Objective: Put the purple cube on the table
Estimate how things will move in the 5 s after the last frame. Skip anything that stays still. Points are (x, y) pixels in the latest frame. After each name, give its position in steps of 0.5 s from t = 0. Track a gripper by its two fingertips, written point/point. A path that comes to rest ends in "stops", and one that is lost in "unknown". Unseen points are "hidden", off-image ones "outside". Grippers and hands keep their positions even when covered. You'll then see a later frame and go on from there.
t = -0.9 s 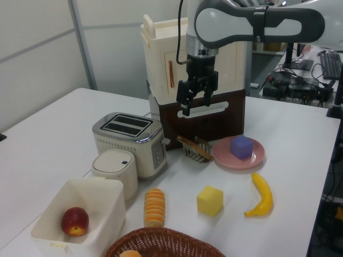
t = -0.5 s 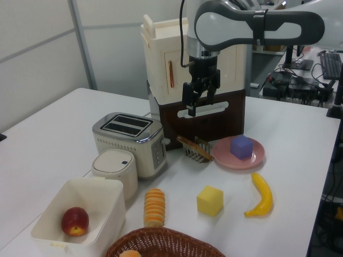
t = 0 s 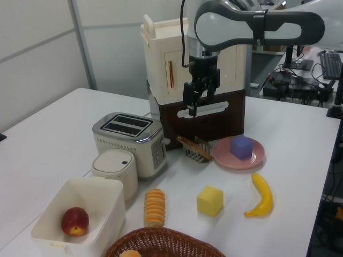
purple cube: (242, 147) (242, 147) (242, 147) (242, 147) (242, 147) (242, 147) (242, 147) (242, 147) (244, 146) (244, 146) (230, 139)
gripper: (210, 104)/(193, 115) (219, 110)/(201, 122) (247, 110)/(228, 121) (256, 114)/(236, 123) (249, 127)/(230, 136) (249, 131)/(231, 140) (252, 134)/(235, 144) (254, 136)/(236, 146) (250, 141)/(240, 148) (250, 141)/(240, 148) (236, 134)/(225, 142)

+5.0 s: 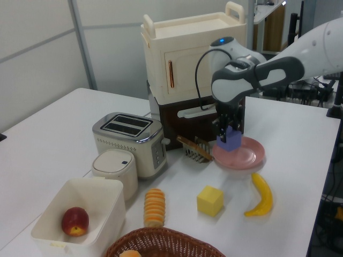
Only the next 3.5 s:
purple cube: (229, 139) (223, 148) (212, 163) (208, 176) stops
gripper: (235, 134)/(224, 141) (229, 143)/(219, 150) (217, 158)/(208, 167) (213, 170)/(204, 179) (213, 163)/(199, 179) (209, 129)/(193, 144) (208, 111)/(189, 124) (214, 101)/(198, 114)

